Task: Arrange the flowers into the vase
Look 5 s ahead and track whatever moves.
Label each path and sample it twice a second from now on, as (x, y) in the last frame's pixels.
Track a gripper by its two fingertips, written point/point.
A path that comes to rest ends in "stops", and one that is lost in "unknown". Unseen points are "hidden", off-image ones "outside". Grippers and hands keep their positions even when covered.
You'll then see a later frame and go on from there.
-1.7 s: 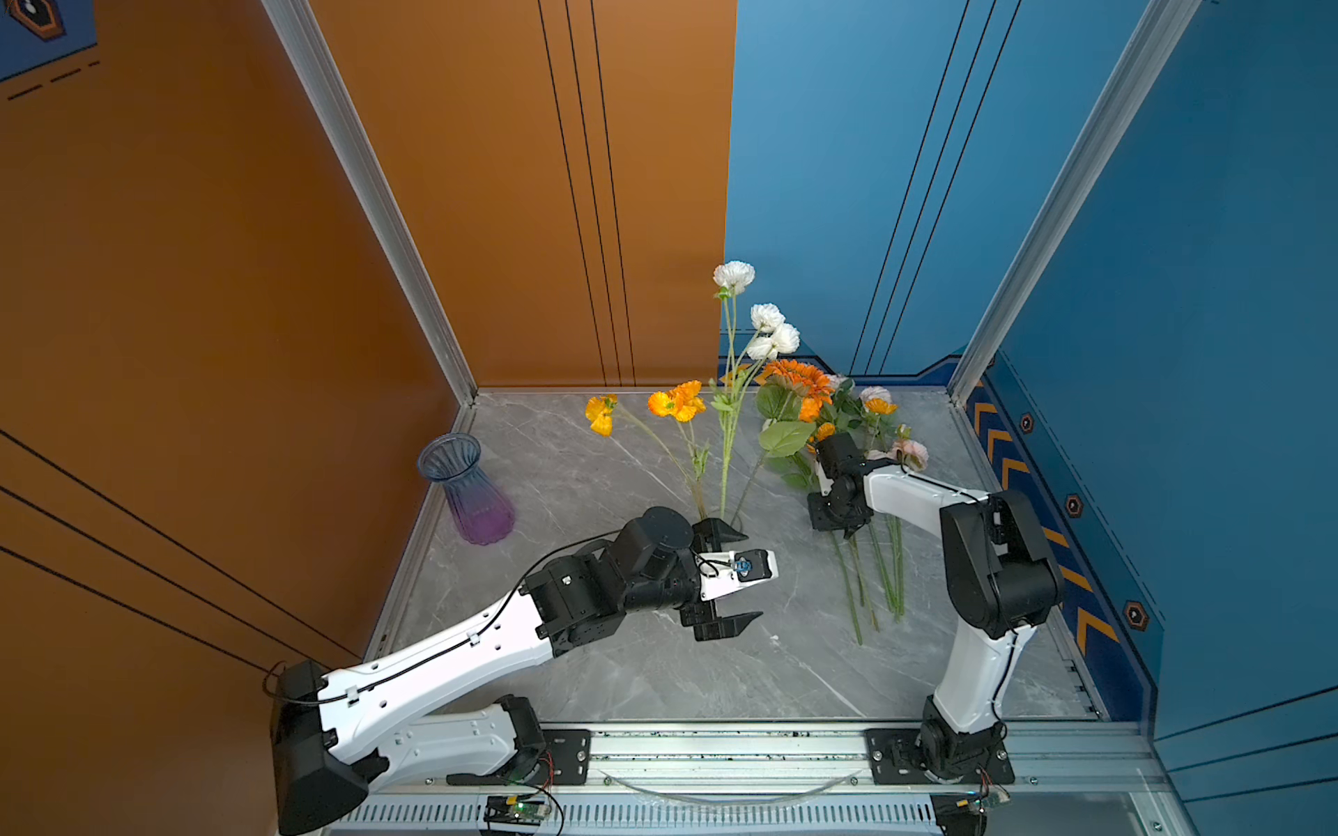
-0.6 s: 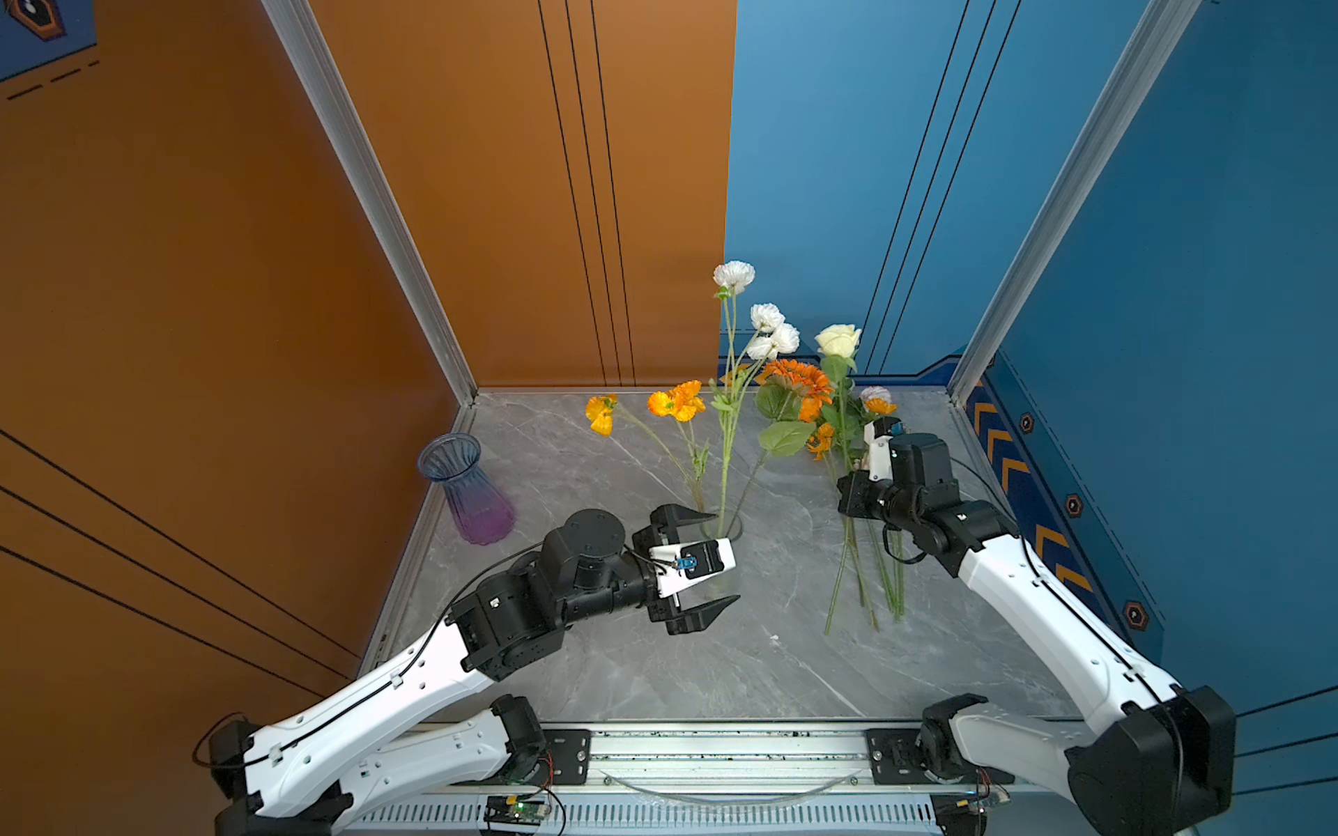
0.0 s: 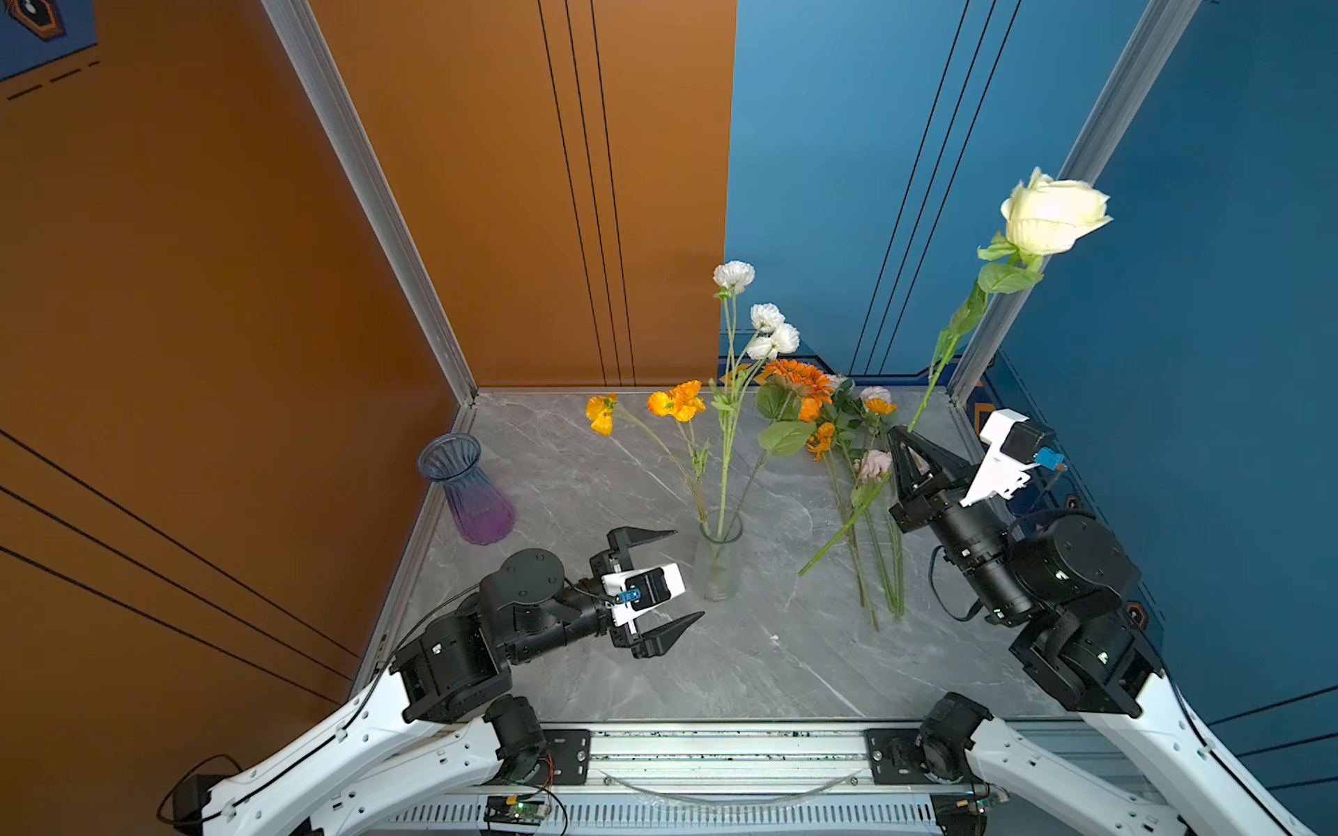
cream rose: (978, 318) (802, 327) (738, 353) (733, 388) (714, 412) (716, 436) (727, 485) (731, 549) (753, 558) stops
robot's left gripper: (678, 534)/(702, 610) (672, 524)/(699, 595) (662, 513)/(692, 581) (664, 515)/(693, 584) (662, 511)/(693, 580) (663, 510)/(693, 578) (665, 509)/(694, 576) (664, 508)/(694, 575) (663, 508)/(693, 574) (667, 510)/(696, 577) (691, 555)/(711, 625)
robot's right gripper: (888, 430)/(891, 429) (736, 438)/(739, 436) (741, 431)/(744, 430) (735, 459)/(738, 458) (717, 469)/(720, 469) (723, 496)/(725, 495) (713, 509)/(731, 503) (695, 528)/(757, 506) (714, 546)/(772, 510) (745, 584)/(793, 542) (853, 524)/(884, 529)

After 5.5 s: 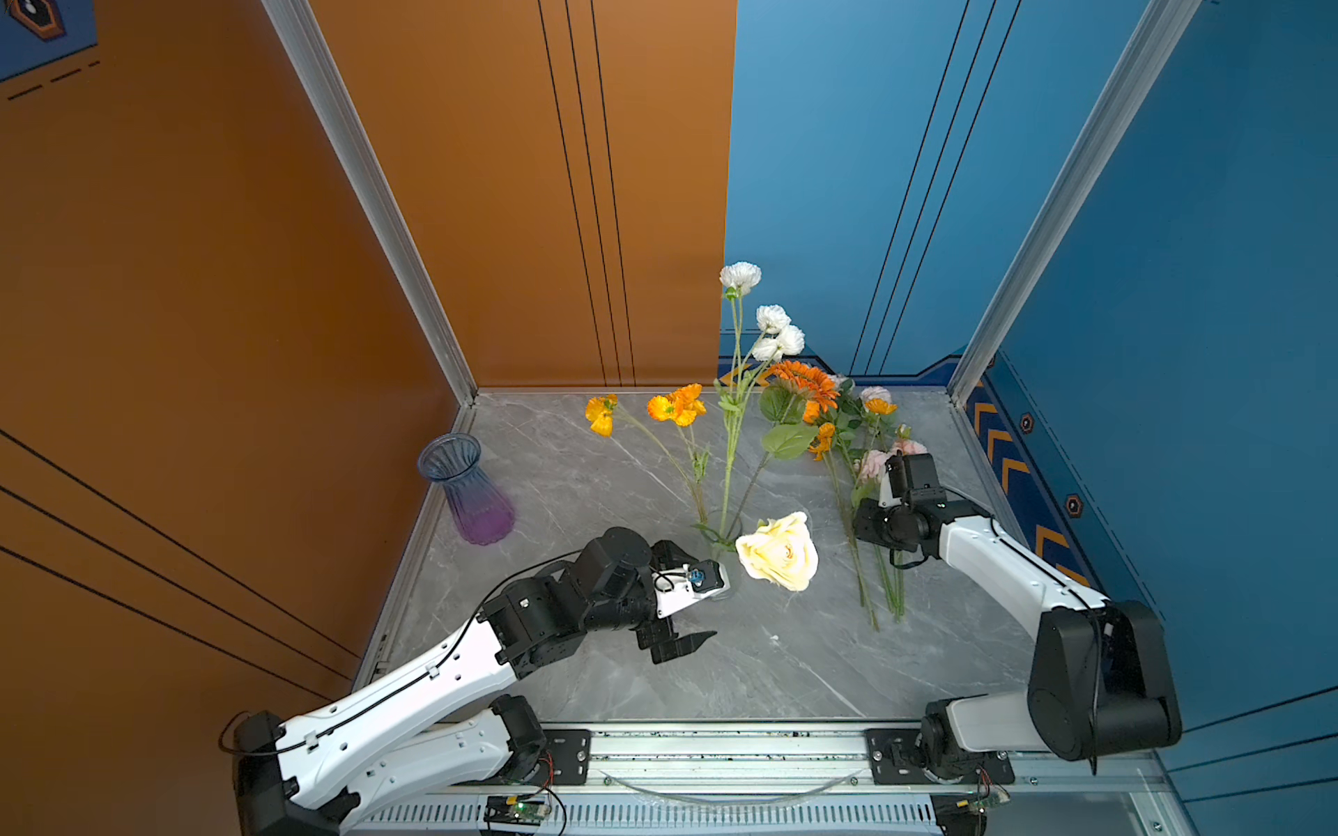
orange poppy spray: (851, 485) (851, 485) (851, 485) (851, 485) (851, 485) (851, 485) (850, 479) (851, 444) (885, 381) (929, 326) (841, 368)
robot's left gripper: (696, 563)/(712, 631) (696, 558)/(713, 624) (696, 559)/(713, 625) (696, 558)/(712, 625) (696, 558)/(712, 625) (696, 558)/(712, 625) (696, 558)/(712, 625) (695, 558)/(712, 625) (688, 552)/(707, 620) (671, 536)/(695, 602) (672, 538)/(696, 604)
robot's right gripper: (854, 524)/(870, 529) (849, 557)/(864, 560) (853, 559)/(858, 560) (851, 561)/(859, 561) (851, 564)/(860, 564) (852, 567)/(861, 567) (854, 566)/(856, 566) (834, 533)/(836, 533) (825, 476)/(827, 476) (819, 442)/(821, 442) (753, 456)/(755, 456)

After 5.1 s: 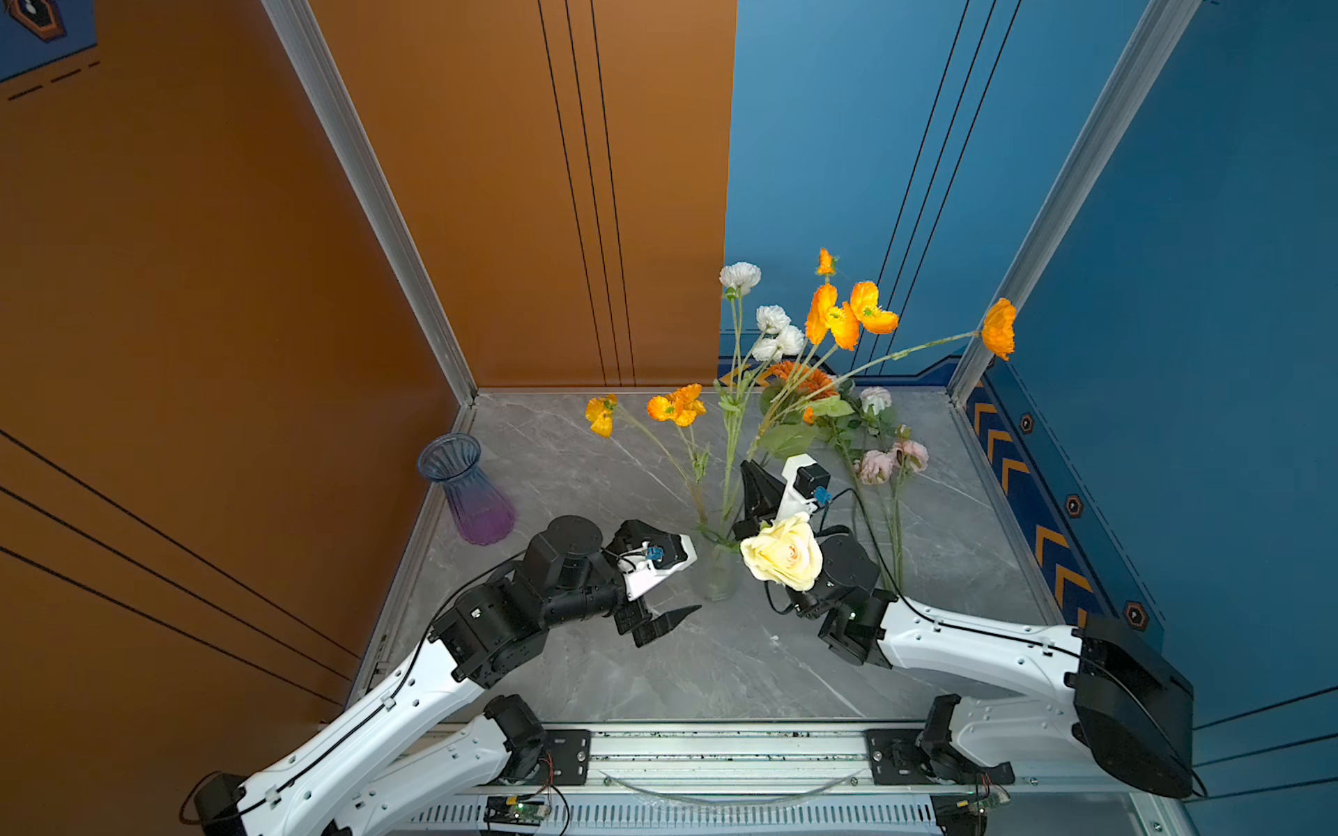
cream rose: (759, 552) (702, 550) (716, 560) (711, 556) (709, 553) (710, 554) (716, 557) (721, 560) stops
orange poppy spray: (824, 376) (795, 412) (798, 452) (809, 483) (812, 487) stops
robot's left gripper: (673, 538)/(697, 605) (674, 539)/(697, 606) (675, 541)/(698, 608) (676, 541)/(699, 608) (677, 542)/(699, 608) (676, 542)/(699, 608) (673, 532)/(700, 598) (671, 555)/(708, 603) (684, 528)/(723, 572) (706, 502)/(746, 545) (717, 505)/(746, 537)
robot's right gripper: (745, 463)/(747, 463) (715, 493)/(718, 493) (714, 500)/(728, 496) (708, 509)/(753, 496) (706, 530)/(761, 507) (715, 556)/(767, 531) (728, 584)/(776, 553) (759, 652)/(798, 611) (773, 640)/(812, 599) (762, 635)/(798, 592) (761, 632)/(798, 589)

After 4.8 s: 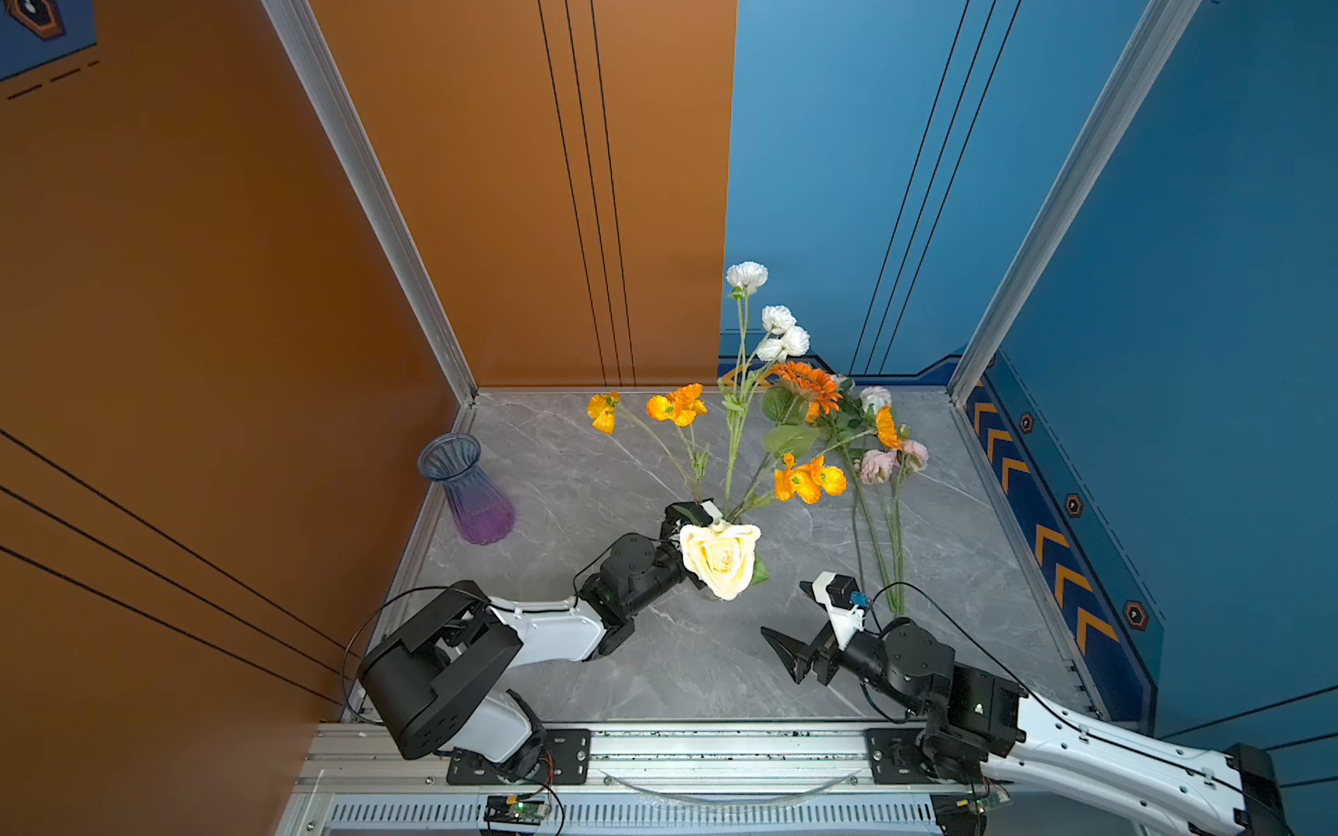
cream rose: (721, 558) (734, 571) (742, 550) (744, 493) (775, 429) (766, 355) (752, 342) (733, 339) (726, 339) stops
orange poppy spray: (801, 489) (807, 495) (805, 491) (807, 433) (811, 381) (776, 333) (758, 322) (737, 324) (729, 324) stops
clear glass vase with flowers: (717, 558) (717, 558) (719, 554) (713, 506) (718, 454) (707, 406) (696, 397) (681, 399) stops
robot's left gripper: (713, 502)/(749, 542) (721, 506)/(747, 536) (720, 504)/(746, 534) (717, 453)/(745, 482) (722, 404)/(751, 430) (706, 360)/(735, 378) (692, 355)/(720, 370) (671, 355)/(699, 367) (673, 361)/(701, 374) (667, 351)/(707, 368) (659, 379)/(699, 397)
robot's right gripper: (762, 631)/(799, 588) (762, 632)/(798, 589) (763, 603)/(803, 565) (769, 538)/(814, 507) (764, 501)/(807, 475) (772, 475)/(814, 455) (768, 473)/(808, 454) (762, 473)/(801, 456) (762, 473)/(800, 456) (761, 473)/(800, 457) (773, 485)/(812, 472)

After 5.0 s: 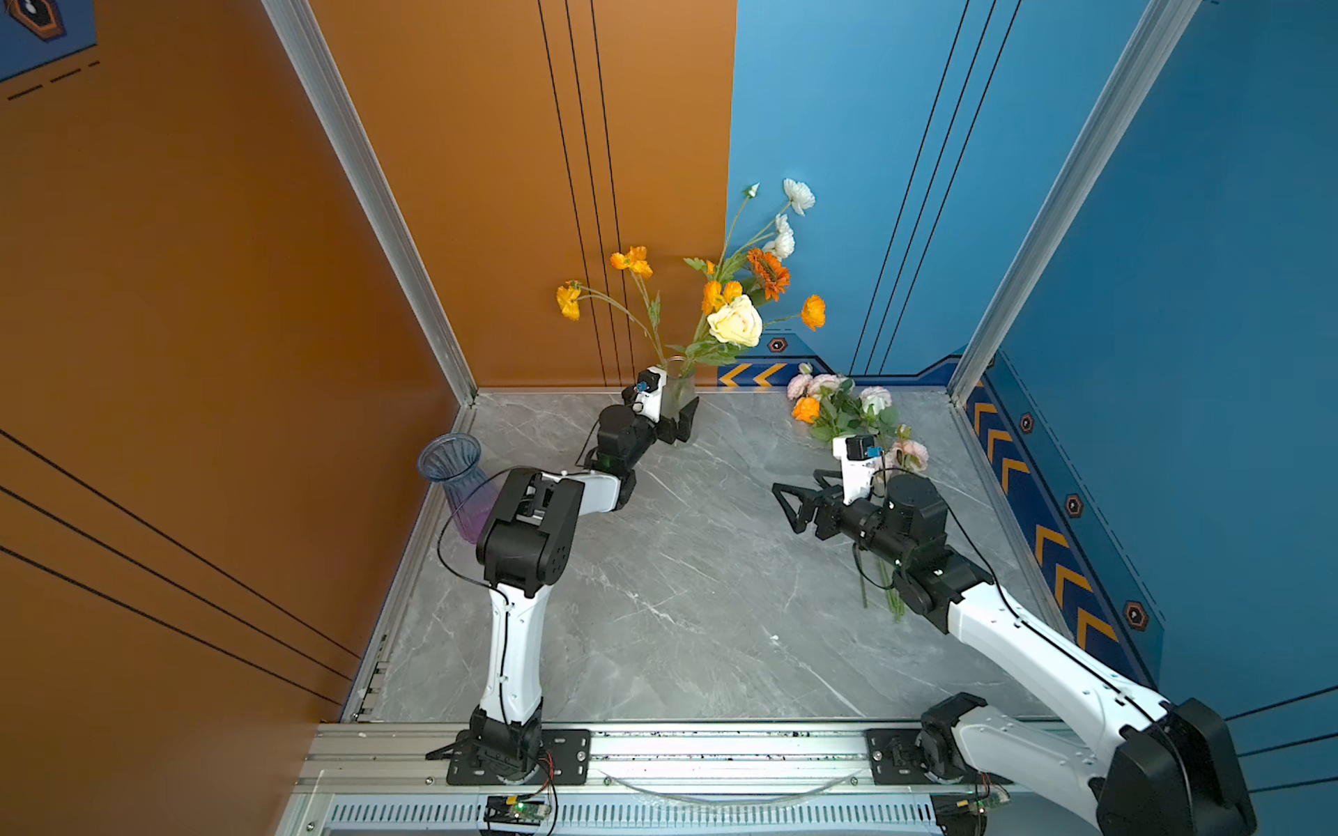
blue and purple glass vase: (468, 489) (468, 489) (468, 489) (468, 489) (468, 489) (468, 488) (468, 480) (468, 462) (468, 459) stops
robot's left gripper: (658, 381)/(698, 398) (632, 433)/(680, 451) (579, 484)/(638, 495) (480, 523)/(543, 510) (416, 554)/(473, 520) (406, 550)/(458, 512) (408, 513)/(460, 480) (419, 484)/(471, 458) (434, 474)/(486, 453) (440, 448)/(491, 433) (441, 434)/(491, 421)
robot's right gripper: (775, 487)/(814, 474) (782, 530)/(823, 516) (738, 574)/(776, 547) (701, 589)/(736, 553) (675, 567)/(708, 532) (679, 555)/(712, 521) (672, 551)/(704, 519) (669, 545)/(700, 513) (661, 541)/(691, 510) stops

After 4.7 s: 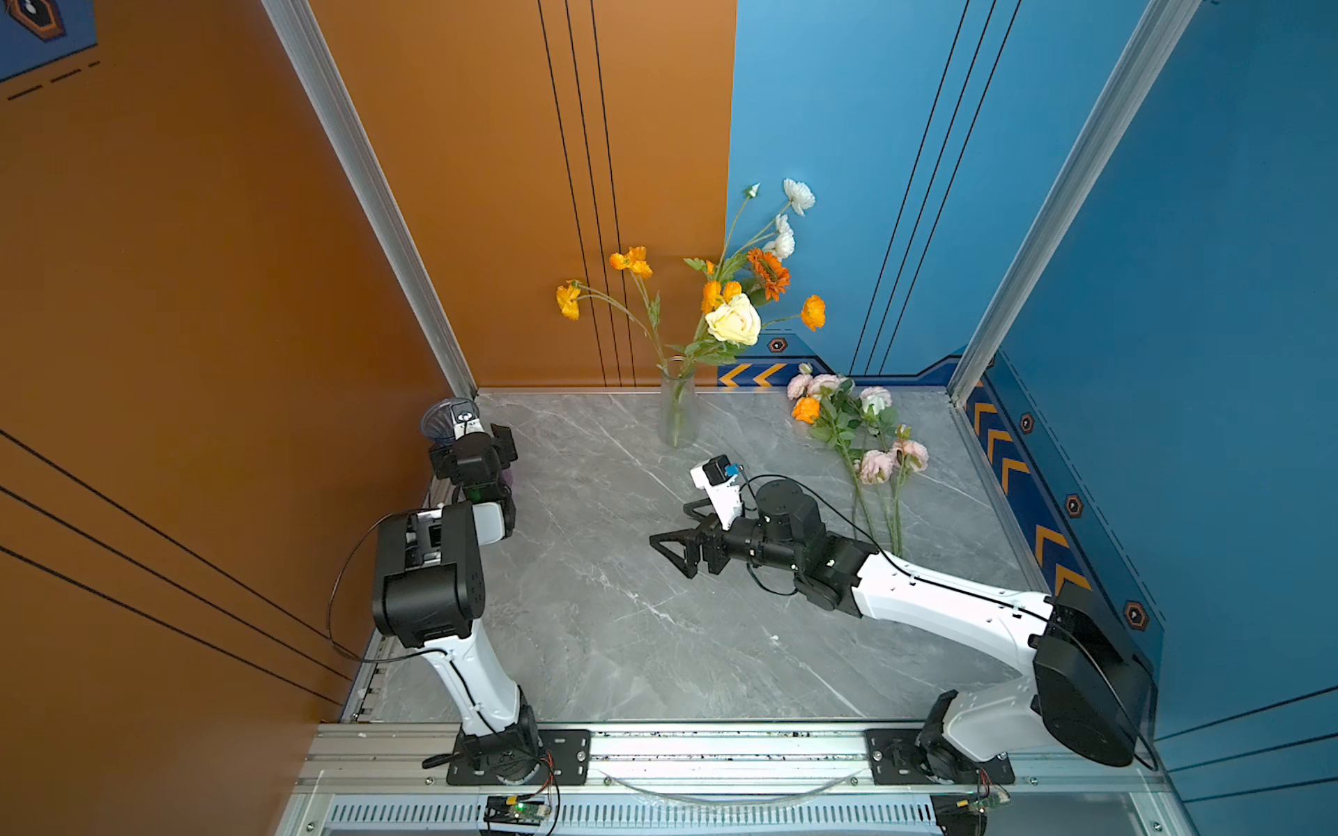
blue and purple glass vase: (468, 454) (471, 447) (477, 446) (489, 459) (567, 482) (669, 509) (731, 530) (753, 539) stops
robot's left gripper: (440, 441)/(490, 427) (444, 430)/(491, 419) (453, 442)/(496, 432) (463, 447)/(502, 438) (543, 460)/(581, 461) (665, 477)/(696, 498) (741, 507)/(768, 535) (750, 505)/(780, 538) (737, 504)/(774, 546) (713, 524)/(750, 567) (688, 474)/(734, 523)
robot's right gripper: (652, 540)/(683, 510) (652, 547)/(684, 517) (646, 556)/(678, 524) (647, 563)/(677, 527) (664, 588)/(695, 549) (729, 567)/(767, 536) (807, 550)/(854, 542) (818, 552)/(865, 552) (816, 553)/(863, 554) (853, 518)/(900, 533) (862, 527)/(883, 533)

